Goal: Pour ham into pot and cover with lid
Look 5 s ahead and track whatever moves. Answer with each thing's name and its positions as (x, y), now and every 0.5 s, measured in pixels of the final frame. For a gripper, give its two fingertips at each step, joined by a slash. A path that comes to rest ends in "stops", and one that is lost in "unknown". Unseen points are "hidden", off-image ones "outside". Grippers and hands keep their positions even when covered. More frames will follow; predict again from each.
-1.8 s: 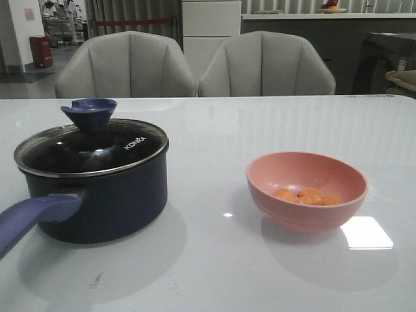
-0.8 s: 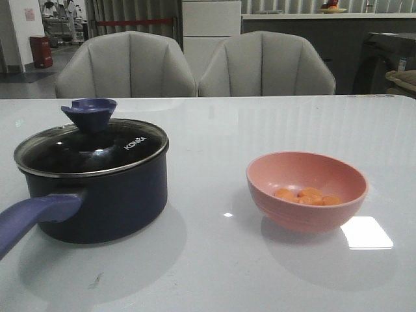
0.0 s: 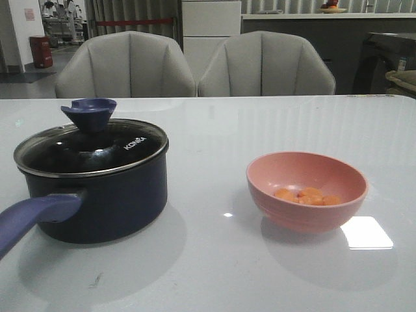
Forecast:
glass lid with blue knob: (91, 142) (91, 142) (91, 142) (91, 142) (91, 142) (91, 142) (91, 142) (93, 142) (93, 142) (92, 141) (80, 132)
robot's left gripper: outside outside outside outside (62, 33)/(114, 23) (99, 90)/(148, 88) (81, 95)/(131, 91) (94, 119)/(140, 115) (103, 117)/(138, 113) (103, 113)/(138, 109) (96, 97)/(131, 92)

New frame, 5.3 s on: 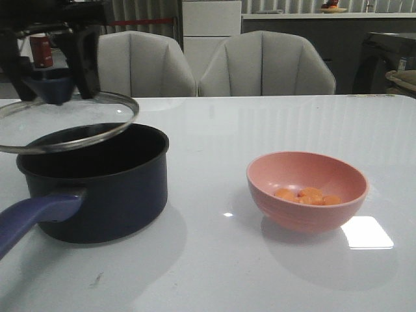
robot's left gripper: (54, 78)/(91, 73) outside outside outside outside outside outside stops
robot's right gripper: outside outside outside outside outside outside outside outside outside (414, 120)/outside (356, 175)/(395, 176)

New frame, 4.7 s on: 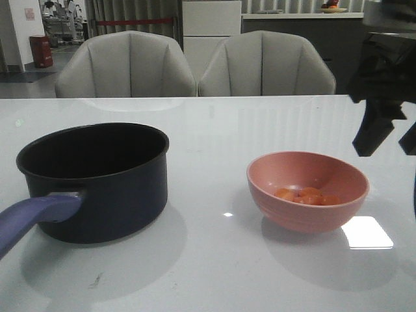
pink bowl: (307, 191) (320, 190) (301, 180) (199, 104) (107, 39) (77, 28) (78, 45) (60, 61) (87, 40) (115, 35) (232, 80)
orange ham slices: (307, 198) (317, 196) (302, 189) (202, 125) (112, 71) (86, 67) (93, 96) hidden hidden hidden hidden
robot's right gripper: (377, 149)/outside (361, 200)/(382, 200) (339, 172)/(353, 172) (212, 47)/(226, 48) (140, 23)/(152, 21) outside (116, 24)/(128, 17) (85, 24)/(95, 12) (127, 20)/(141, 18) (164, 21)/(179, 22) (296, 74)/(309, 74)

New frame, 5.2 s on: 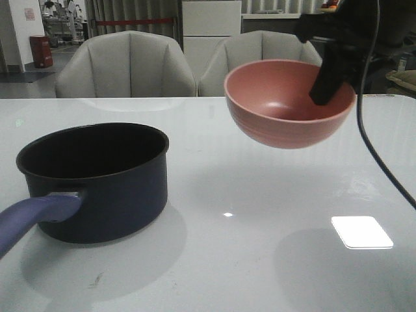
pink bowl: (289, 103) (303, 178) (305, 182) (307, 185) stops
robot's right gripper: (328, 96)/(341, 97) (336, 159)/(356, 161) (347, 128)/(377, 128) outside outside stops

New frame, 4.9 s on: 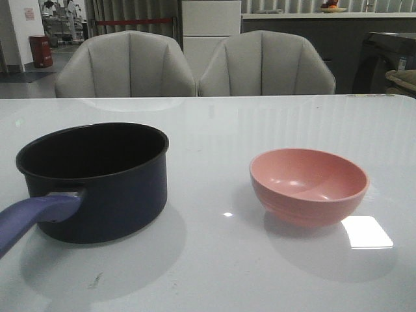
glass lid with blue knob: hidden hidden (1, 115) (36, 121) (70, 127) (92, 131) (90, 133) (89, 138) (91, 141) stops
robot's left gripper: outside outside outside/(9, 87) (74, 81)/(105, 80) (98, 92)/(127, 92) (95, 98)/(124, 98) (96, 98)/(125, 99) (92, 105)/(121, 107) (91, 107)/(126, 109) (91, 97)/(129, 99) (16, 37)/(55, 41)

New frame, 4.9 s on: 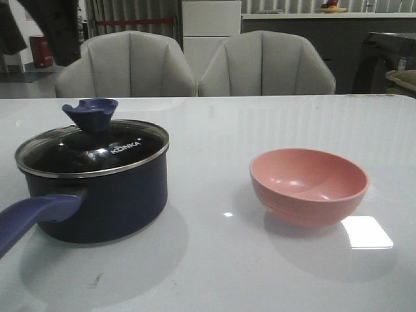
robot's left gripper: (32, 34)/(72, 37) outside outside stops

